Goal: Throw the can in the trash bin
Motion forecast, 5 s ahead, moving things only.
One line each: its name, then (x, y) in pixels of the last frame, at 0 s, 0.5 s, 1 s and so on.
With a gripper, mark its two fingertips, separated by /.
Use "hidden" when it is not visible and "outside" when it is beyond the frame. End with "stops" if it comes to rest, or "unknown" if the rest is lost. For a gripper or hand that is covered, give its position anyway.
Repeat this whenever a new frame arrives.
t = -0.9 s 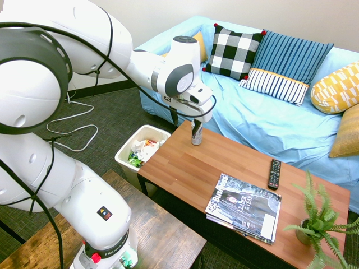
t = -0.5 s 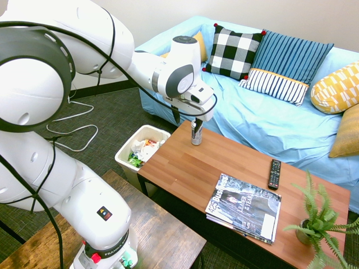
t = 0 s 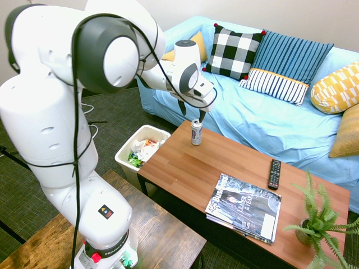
silver drink can: (196, 132) (196, 132) (196, 132) (196, 132) (196, 132) (196, 129) (196, 126) (177, 118) (161, 116) (147, 121) (141, 126)
gripper: (200, 121)/(186, 114) (205, 122)/(192, 115) (202, 125)/(189, 118) (200, 129)/(188, 123) (202, 131)/(190, 124) (203, 131)/(191, 124) (203, 128)/(195, 124) (187, 113)/(179, 110) (168, 110)/(160, 108) (151, 115)/(142, 113) (145, 121)/(136, 119)

